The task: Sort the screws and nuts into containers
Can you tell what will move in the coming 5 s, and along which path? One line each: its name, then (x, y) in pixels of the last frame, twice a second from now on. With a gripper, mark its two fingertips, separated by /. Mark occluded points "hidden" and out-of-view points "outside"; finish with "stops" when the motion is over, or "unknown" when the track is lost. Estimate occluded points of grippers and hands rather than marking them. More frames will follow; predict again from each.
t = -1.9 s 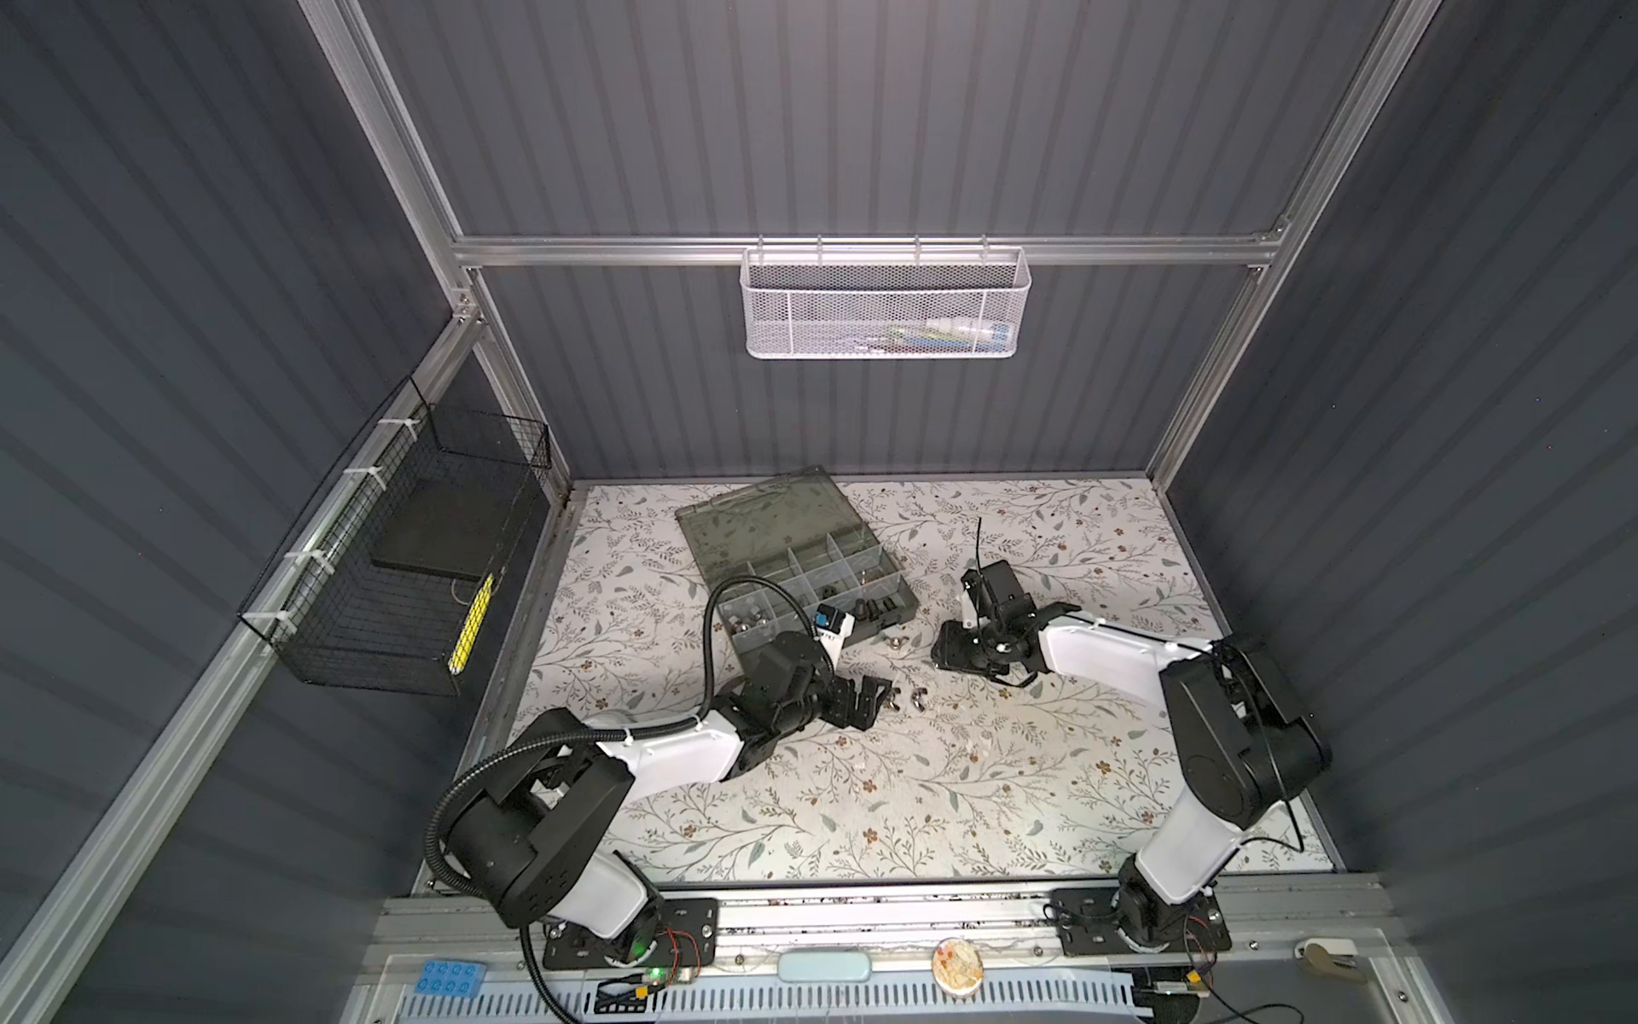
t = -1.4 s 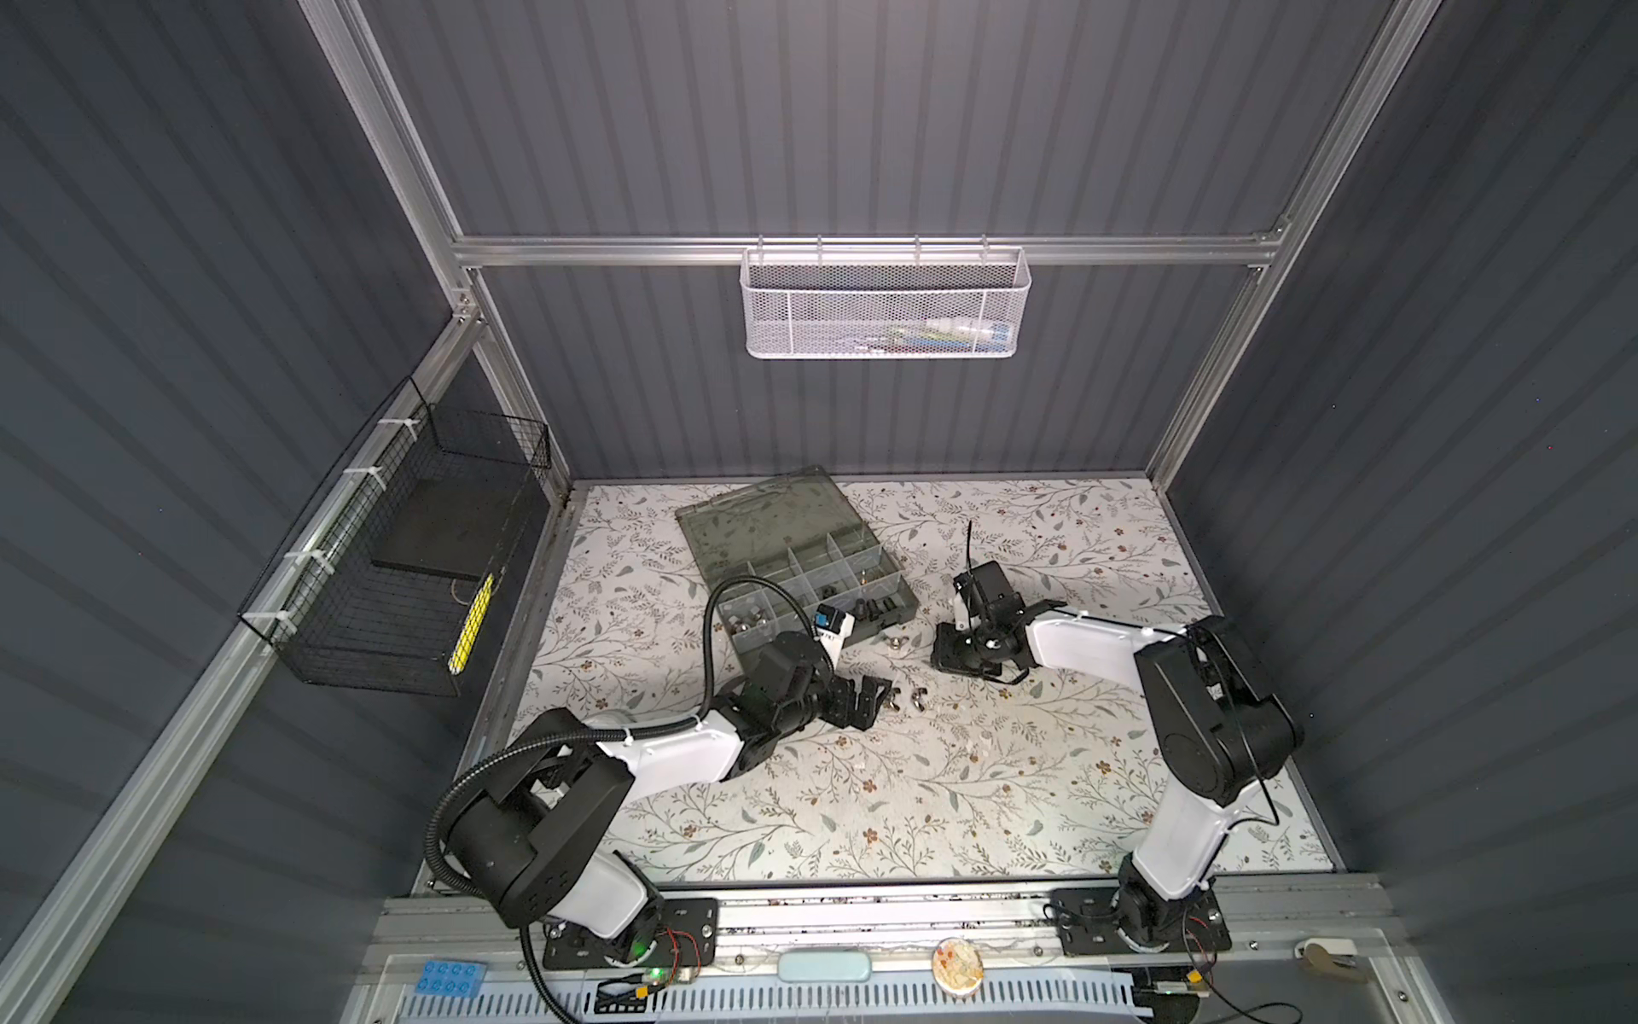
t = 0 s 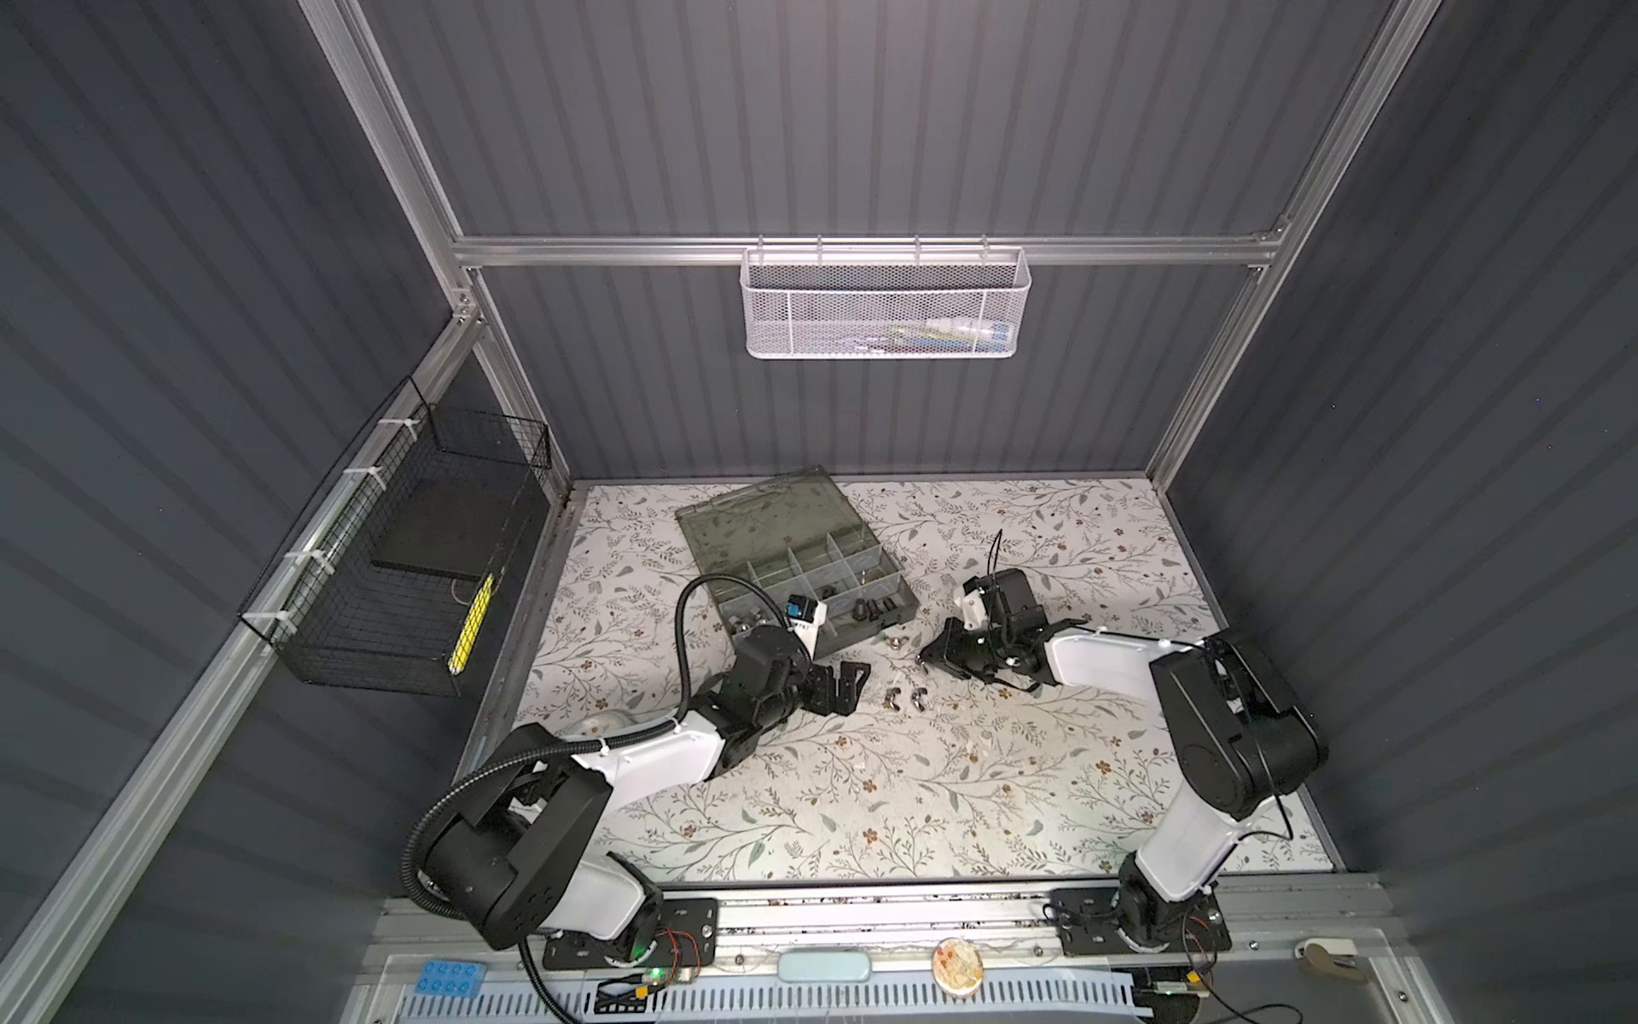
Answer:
metal wing nut: (919, 658) (903, 624) (868, 578) (820, 551) (794, 570) (795, 585) (796, 595) (796, 601) (796, 602) hidden hidden
left gripper: (870, 666)/(850, 712) (832, 645)/(816, 691) (793, 630)/(782, 674) (786, 627)/(775, 671) (786, 627)/(775, 671) (786, 627)/(775, 671) (786, 627)/(775, 671) (795, 632)/(780, 675) (843, 648)/(821, 694) (872, 665)/(845, 709) (886, 673)/(857, 719)
right gripper: (919, 660)/(921, 653) (905, 627)/(906, 619) (870, 580)/(870, 573) (823, 551)/(823, 543) (794, 572)/(794, 565) (795, 585)/(795, 577) (796, 588)/(800, 574) (800, 560)/(814, 542) (839, 594)/(859, 570) (899, 669)/(919, 643) (914, 695)/(923, 675)

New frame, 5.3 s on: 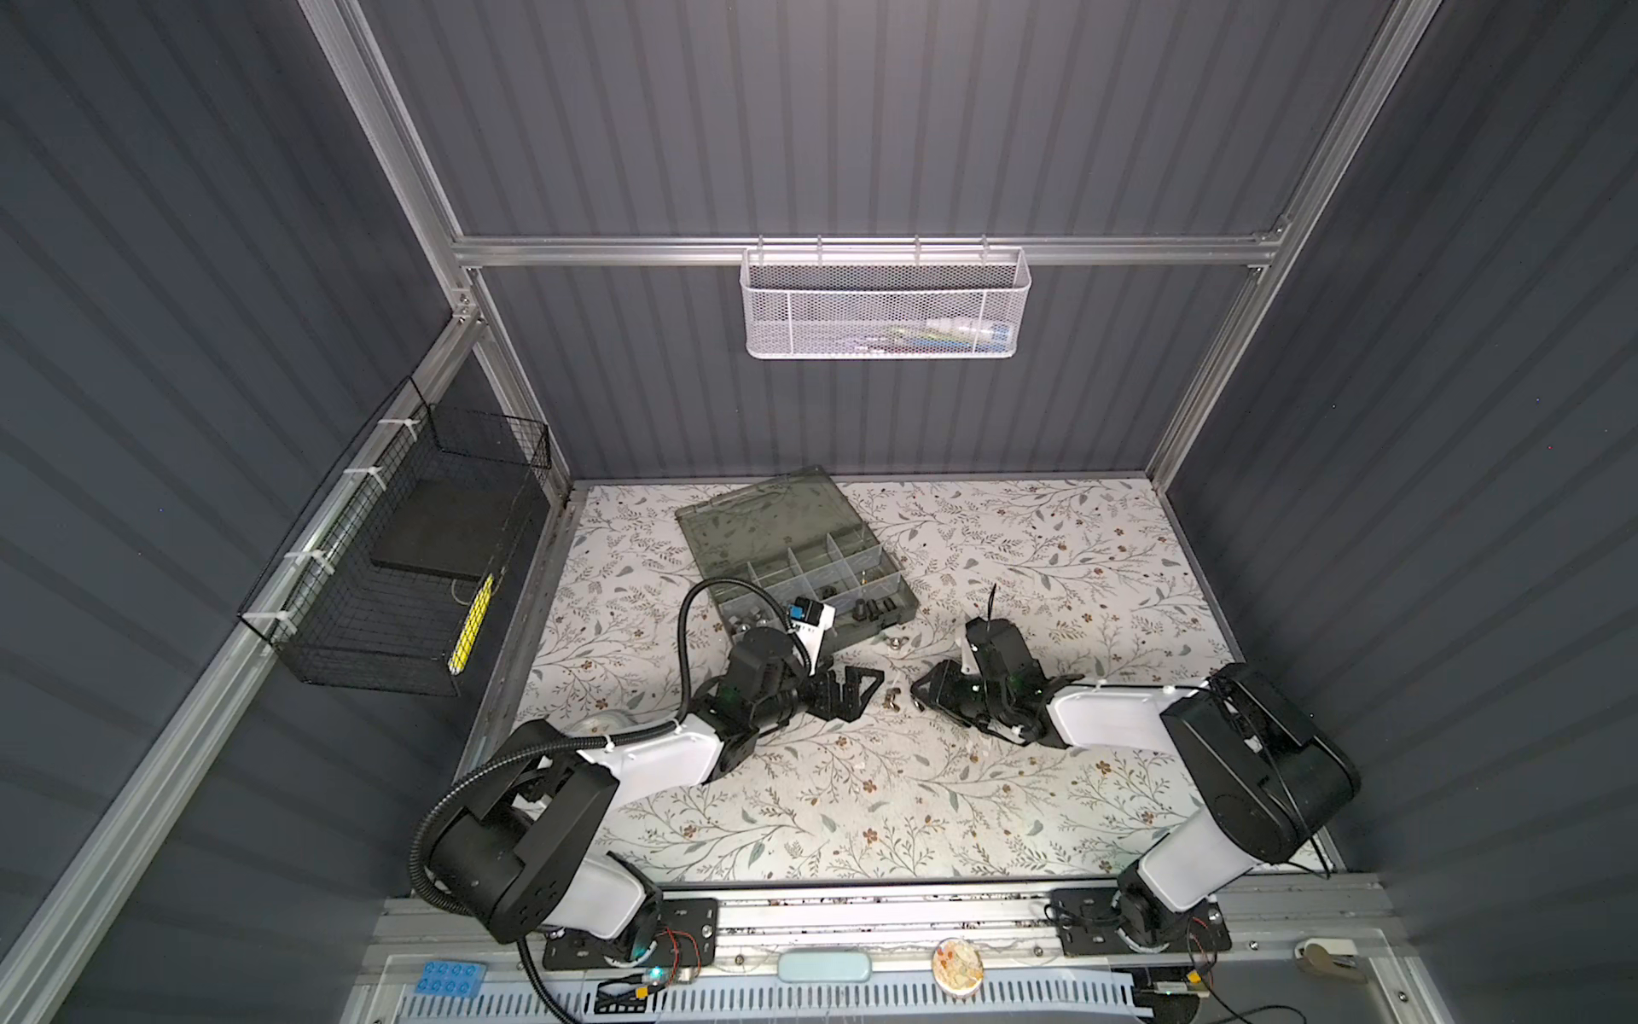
metal wing nut: (919, 696) (914, 696) (908, 689) (897, 675) (876, 624) (847, 578) (818, 565) (804, 572) (799, 588) stops
left gripper: (886, 673)/(857, 719) (883, 671)/(855, 717) (877, 665)/(853, 711) (869, 657)/(848, 705) (823, 640)/(812, 686) (801, 632)/(794, 680) (788, 630)/(782, 675) stops
right gripper: (914, 696)/(919, 678) (911, 696)/(911, 689) (907, 689)/(907, 681) (897, 675)/(897, 668) (876, 624)/(876, 617) (847, 579)/(847, 571) (818, 567)/(818, 559) (804, 574)/(804, 566) (799, 586)/(799, 579) (800, 590)/(800, 575) (800, 584)/(804, 566)

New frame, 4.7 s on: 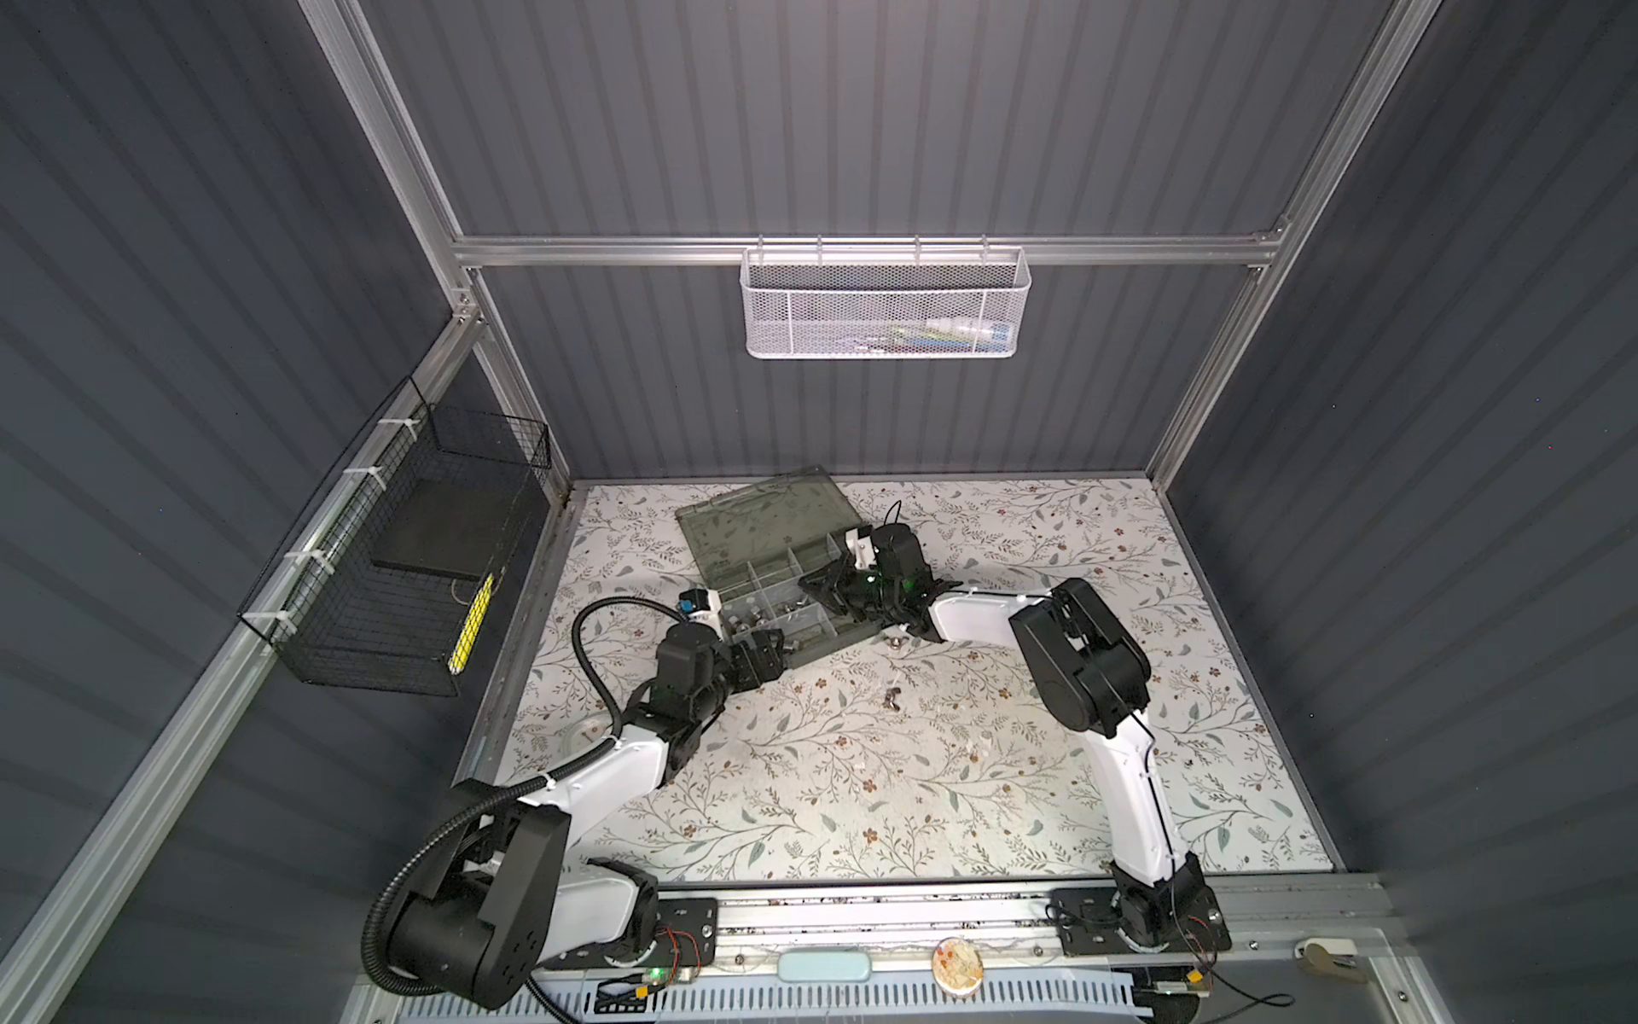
left gripper: (783, 630)/(778, 673) (786, 632)/(781, 676) (799, 632)/(788, 678) (837, 653)/(821, 698) (857, 662)/(839, 706) (860, 662)/(842, 707) (860, 660)/(842, 706) (860, 660)/(842, 705) (856, 659)/(839, 702) (835, 649)/(825, 694) (816, 640)/(811, 686)
right gripper: (801, 591)/(801, 573) (799, 579)/(806, 561) (816, 561)/(834, 540) (884, 618)/(904, 594) (908, 648)/(921, 622) (900, 648)/(907, 627) (898, 648)/(902, 632) (898, 648)/(900, 635) (898, 646)/(898, 636) (898, 639)/(898, 629) (898, 632)/(898, 622)

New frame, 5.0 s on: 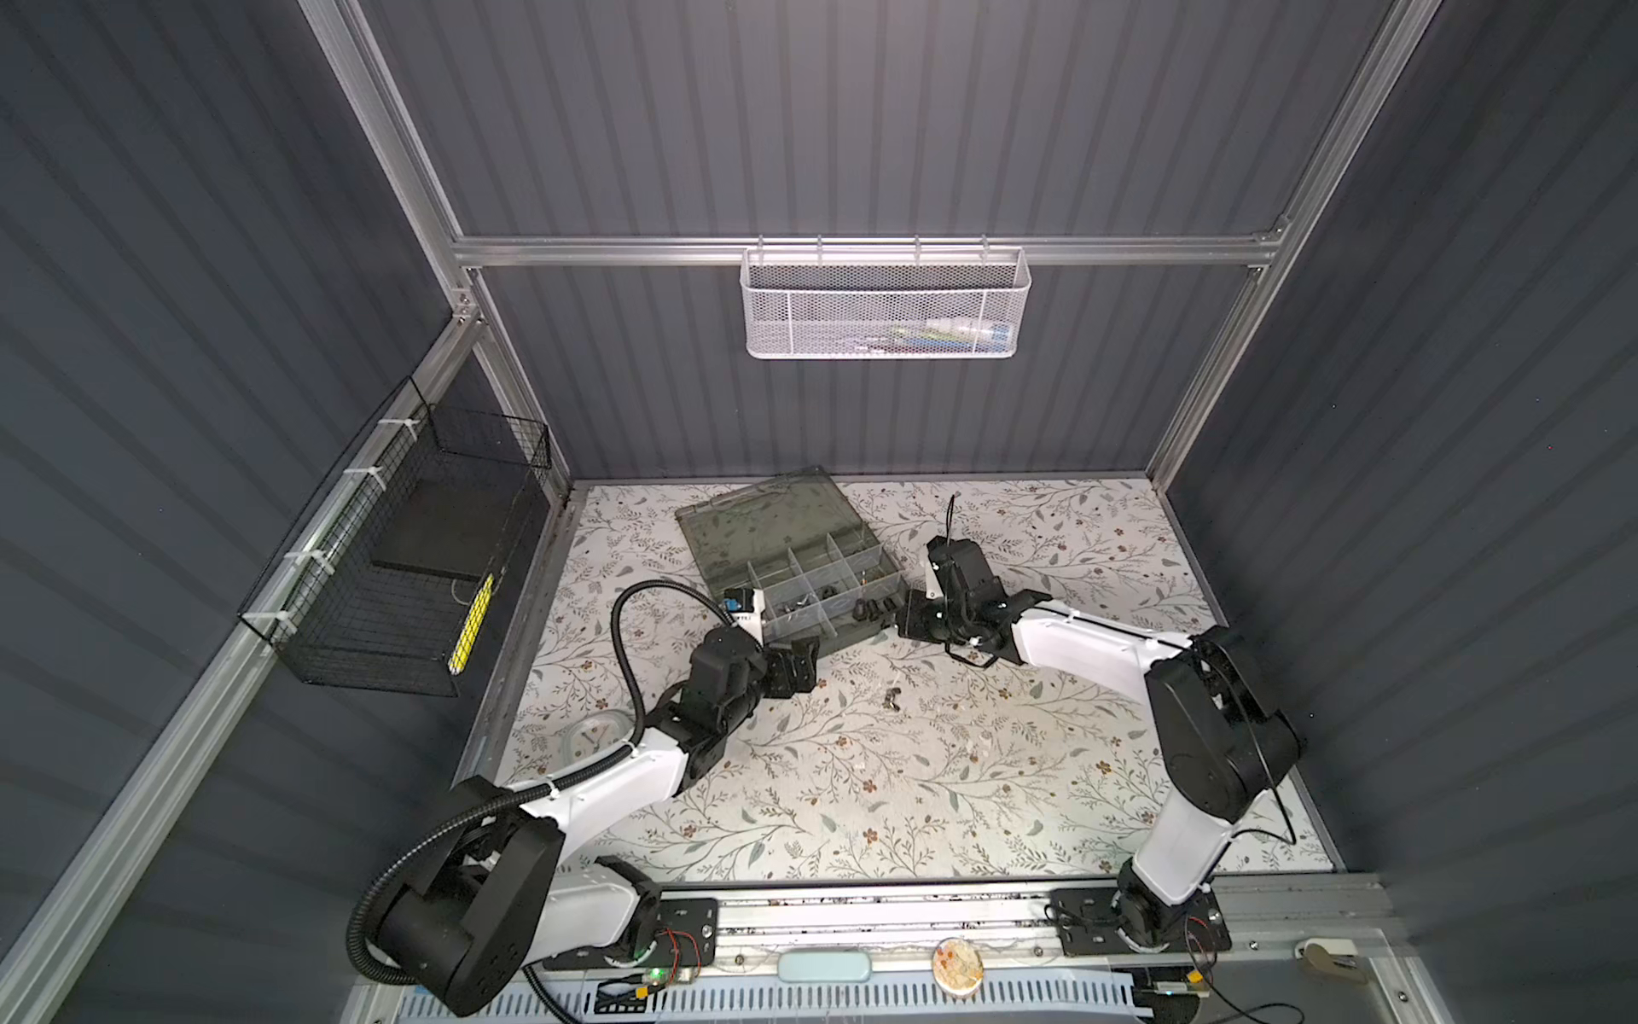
metal wing nut: (898, 630) (890, 629) (850, 581) (813, 576) (792, 590) (791, 593) stops
left gripper: (816, 640)/(811, 686) (812, 637)/(807, 686) (782, 631)/(781, 677) (754, 628)/(758, 669) (765, 630)/(765, 671) (774, 628)/(769, 671) (778, 627)/(773, 671) (778, 627)/(773, 668) (819, 645)/(806, 694) (834, 652)/(821, 700) (839, 655)/(826, 703)
right gripper: (898, 632)/(898, 622) (890, 631)/(890, 621) (850, 581)/(850, 573) (813, 576)/(813, 569) (790, 590)/(790, 583) (790, 593)/(790, 586) (791, 594)/(793, 579) (788, 561)/(804, 540) (834, 594)/(852, 568) (872, 662)/(880, 634) (883, 699)/(885, 677)

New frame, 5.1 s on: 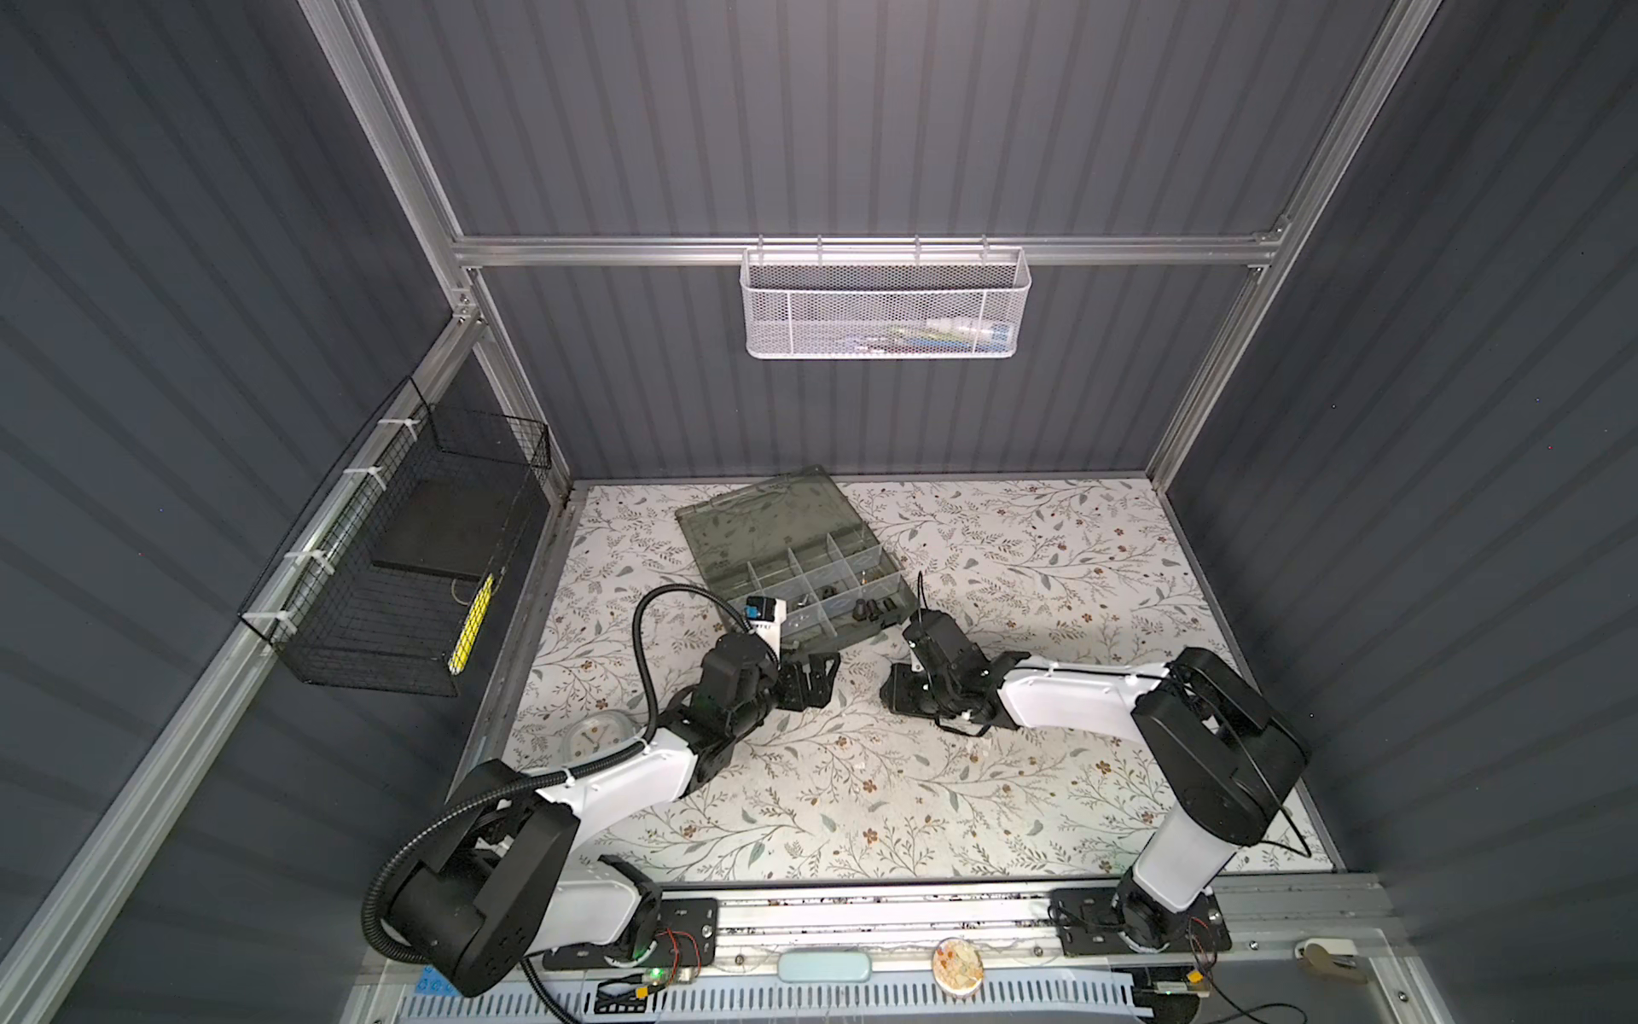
metal wing nut: hidden hidden hidden (921, 678) (895, 642) (862, 591) (830, 570) (801, 573) (796, 591) stops
left gripper: (839, 655)/(827, 704) (839, 655)/(827, 704) (839, 655)/(827, 704) (839, 655)/(827, 704) (812, 645)/(808, 693) (776, 629)/(776, 674) stops
right gripper: (886, 707)/(886, 686) (895, 699)/(896, 686) (907, 688)/(909, 677) (919, 676)/(921, 668) (895, 642)/(895, 634) (862, 591)/(862, 584) (830, 571)/(830, 563) (801, 576)/(801, 568) (796, 591)/(796, 584) (796, 593)/(798, 580) (795, 575)/(806, 557)

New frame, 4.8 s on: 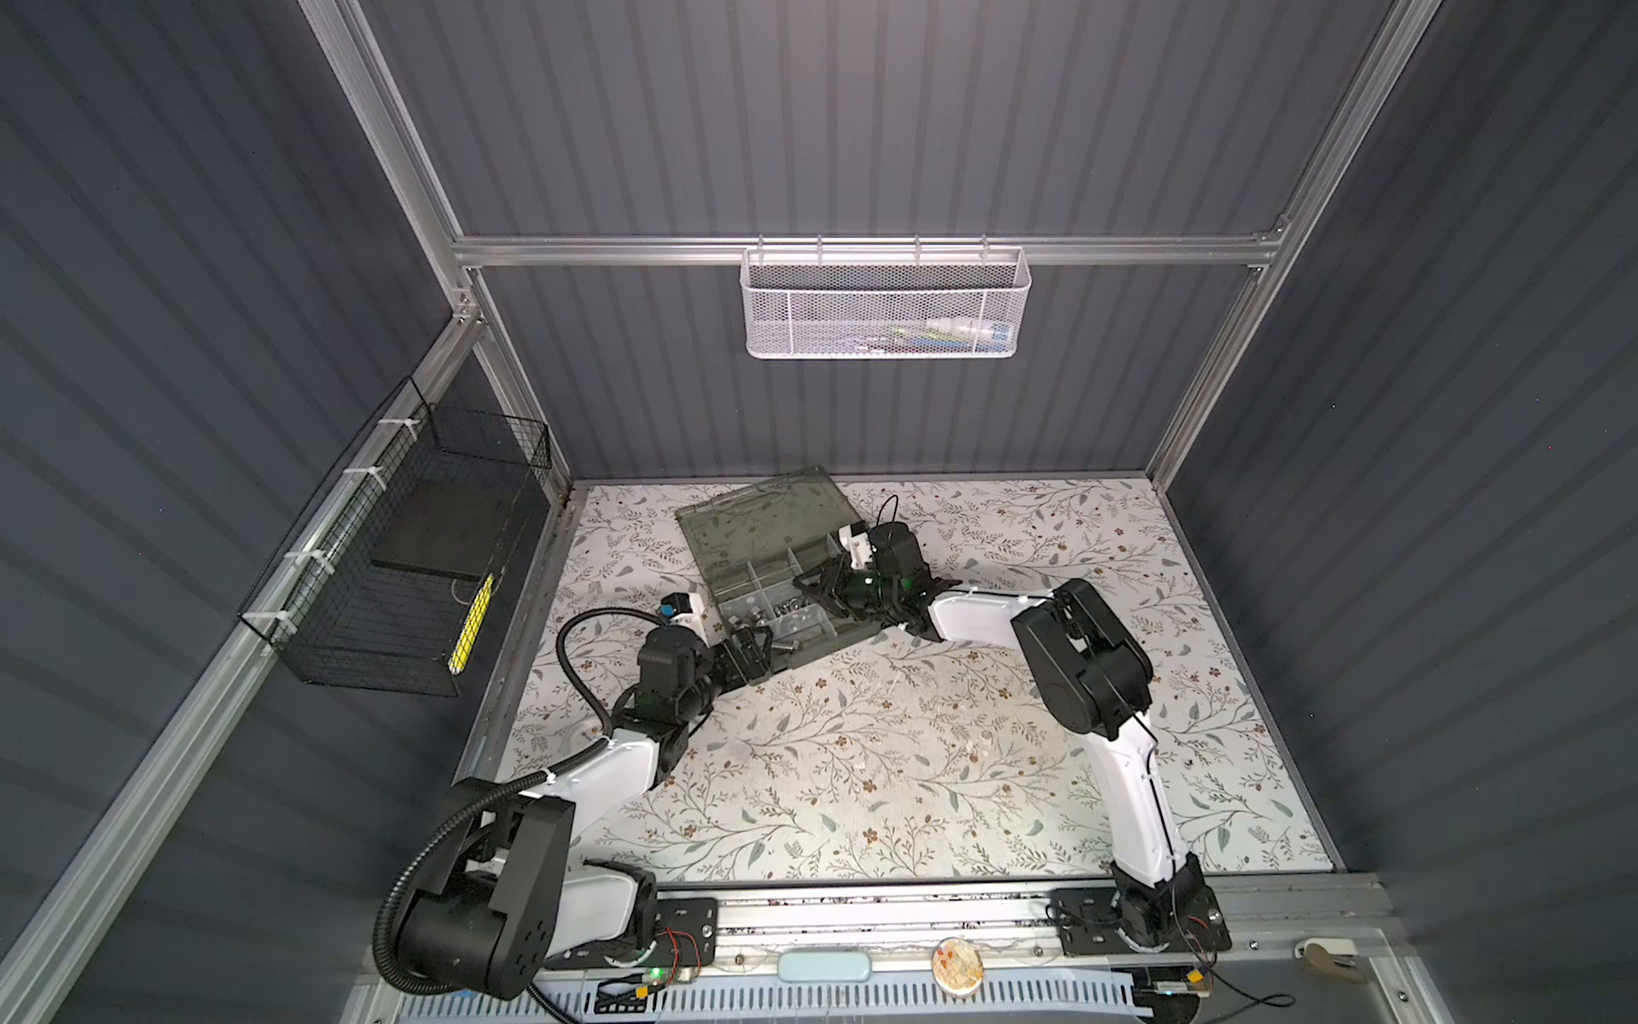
left gripper: (770, 630)/(768, 671) (770, 627)/(768, 671) (751, 627)/(757, 669) (677, 644)/(697, 672) (578, 660)/(614, 658) (617, 637)/(671, 622) (609, 627)/(665, 612) (615, 635)/(689, 619) stops
right gripper: (796, 591)/(801, 573) (793, 550)/(814, 532) (955, 584)/(969, 556) (1067, 625)/(1082, 590) (1080, 648)/(1106, 609) (1070, 635)/(1098, 599) (1072, 645)/(1103, 604) (1083, 652)/(1114, 610) (1080, 645)/(1106, 601) (1073, 640)/(1094, 596) (1071, 643)/(1089, 600)

